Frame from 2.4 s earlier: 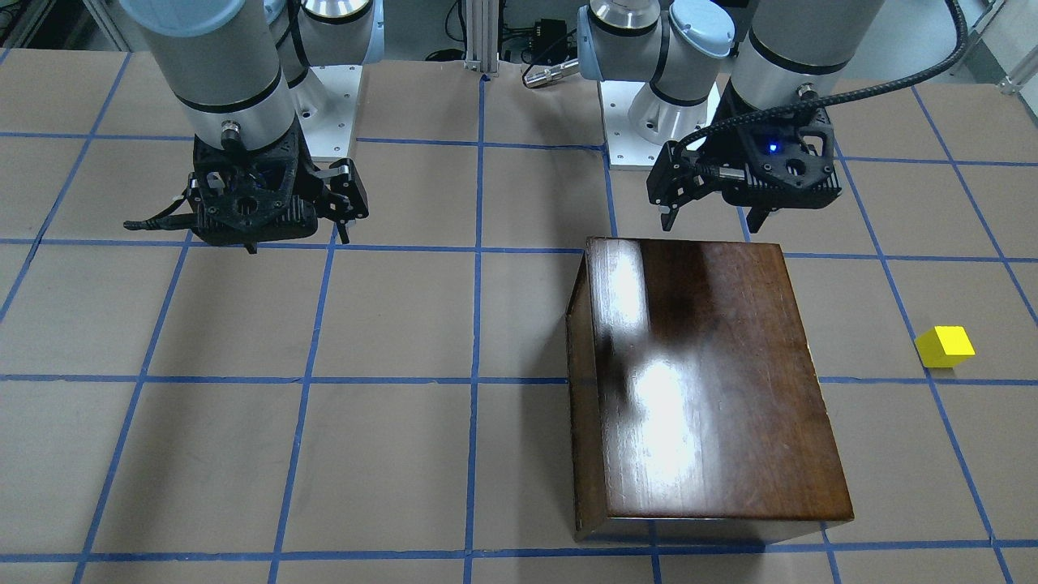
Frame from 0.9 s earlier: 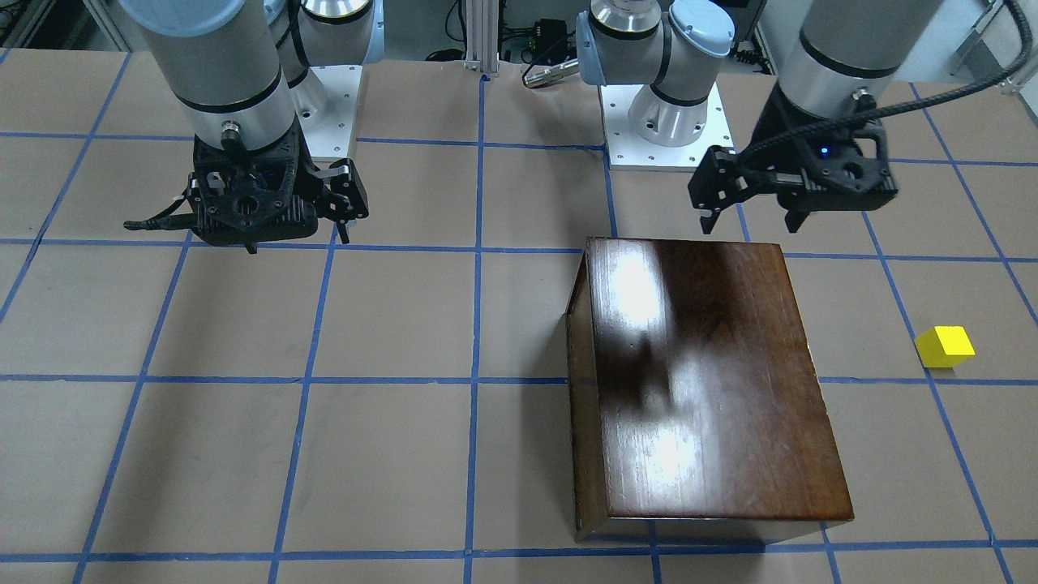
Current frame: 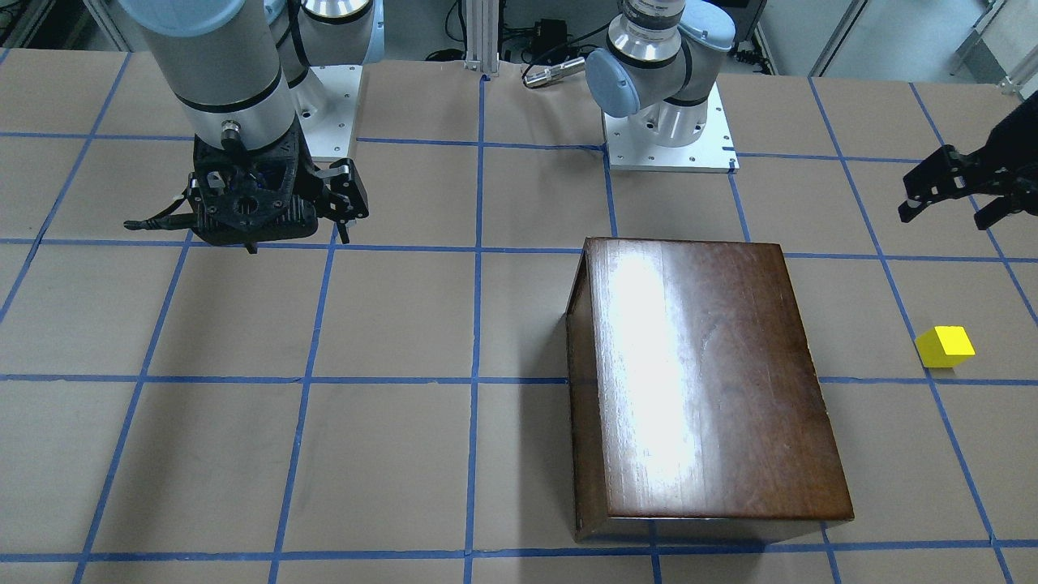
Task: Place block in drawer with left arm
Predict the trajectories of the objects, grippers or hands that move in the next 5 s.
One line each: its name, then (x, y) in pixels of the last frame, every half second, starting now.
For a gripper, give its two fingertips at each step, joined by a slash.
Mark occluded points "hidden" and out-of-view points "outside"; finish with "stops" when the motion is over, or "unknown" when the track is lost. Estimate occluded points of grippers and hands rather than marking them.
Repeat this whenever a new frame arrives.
light wooden drawer with dark front: hidden hidden hidden hidden hidden hidden hidden (753, 389) (769, 389) (790, 389) (821, 389)
robot's left gripper: (986, 224)/(917, 217) (991, 251)/(931, 244) (959, 319)/(909, 312) (908, 362)/(870, 350) (864, 376)/(827, 362) (843, 383)/(806, 369) (832, 390)/(796, 376) (832, 393)/(797, 379) (855, 387)/(819, 375) (886, 377)/(851, 368) (919, 367)/(885, 359)

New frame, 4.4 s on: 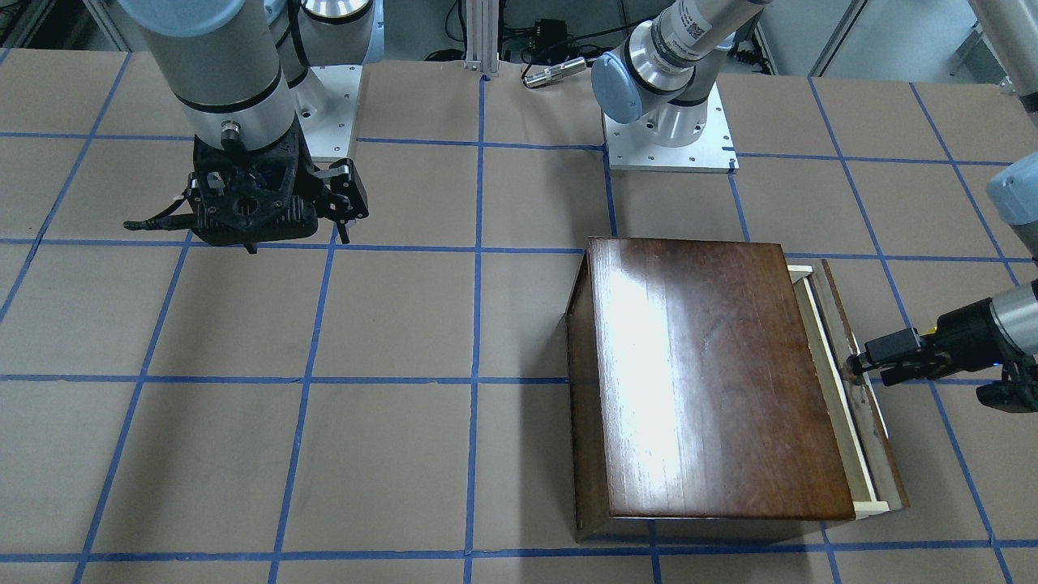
light wooden drawer with dark front: (783, 389) (815, 389) (847, 389) stops
robot's left gripper: (878, 380)/(843, 370) (914, 369)/(880, 361) (935, 359)/(903, 353) (949, 351)/(917, 346) (992, 307)/(951, 300) (999, 232)/(950, 223) (936, 223)/(875, 218) (842, 240)/(769, 241) (778, 249)/(700, 248) (776, 251)/(698, 249) (788, 250)/(709, 249)

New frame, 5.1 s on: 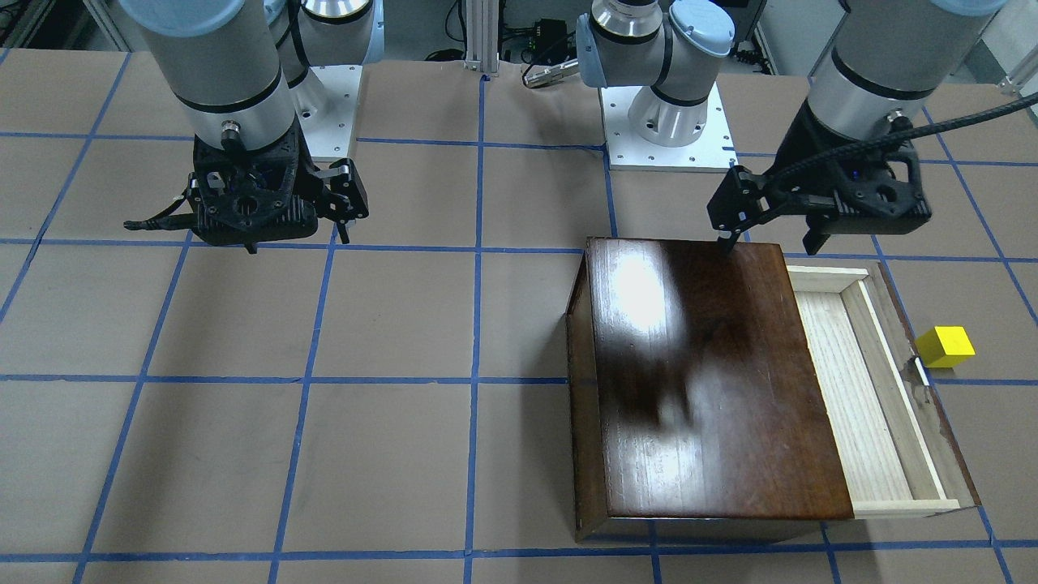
robot's left gripper: (800, 250)/(721, 249) (908, 238)/(831, 240) (997, 224)/(923, 222) outside/(969, 214) outside/(990, 218) outside/(1005, 235) (1033, 324)/(1001, 271) (994, 354)/(971, 303) (972, 363)/(952, 312) (958, 369)/(940, 320) (949, 375)/(932, 326)

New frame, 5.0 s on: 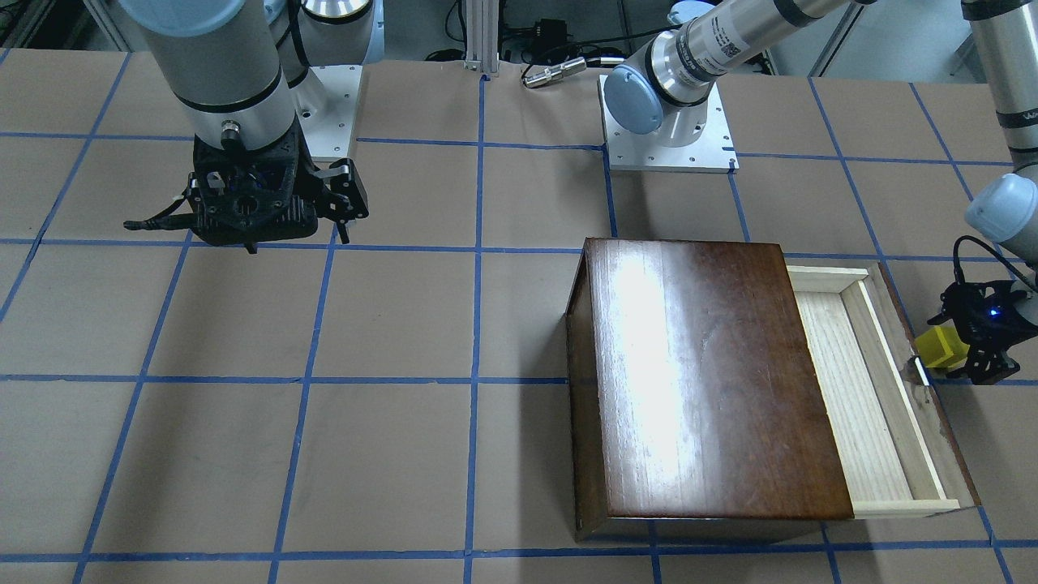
yellow block: (942, 346) (941, 346) (941, 347) (948, 344) (966, 338) (1006, 326) (939, 345) (880, 362) (845, 374) stops
robot's left gripper: (949, 375)/(932, 326) (943, 371)/(930, 334) (939, 368)/(930, 340) (941, 368)/(932, 339) (983, 359)/(969, 329) (1025, 351)/(1005, 315) (932, 376)/(913, 338) (852, 394)/(840, 357) (832, 401)/(820, 360) (856, 365)/(835, 300) (875, 286)/(845, 220)

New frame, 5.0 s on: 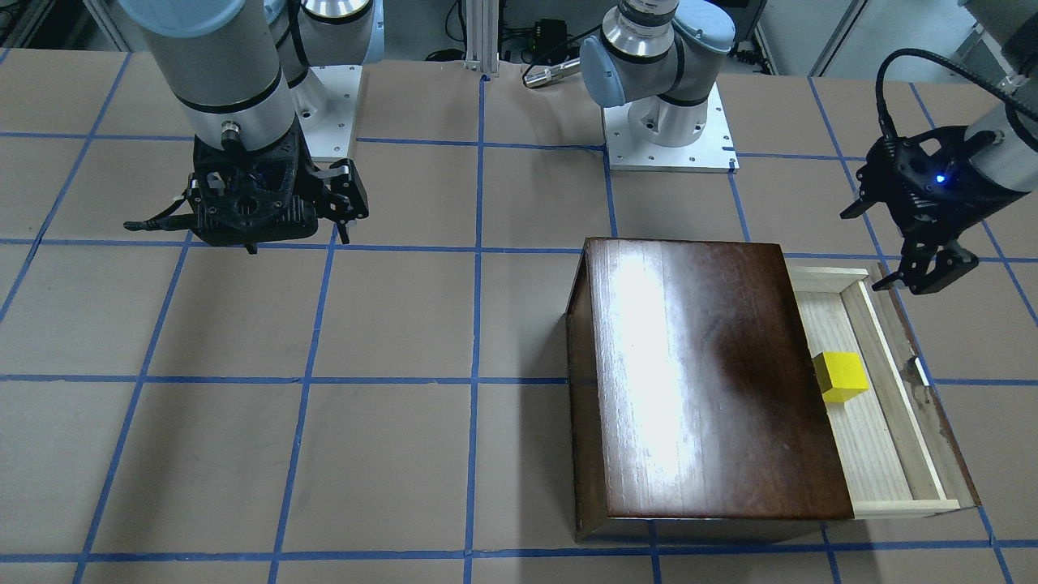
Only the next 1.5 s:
robot's left gripper: (874, 288)/(846, 222) (836, 274)/(788, 213) (772, 270)/(701, 232) (754, 249)/(675, 240)

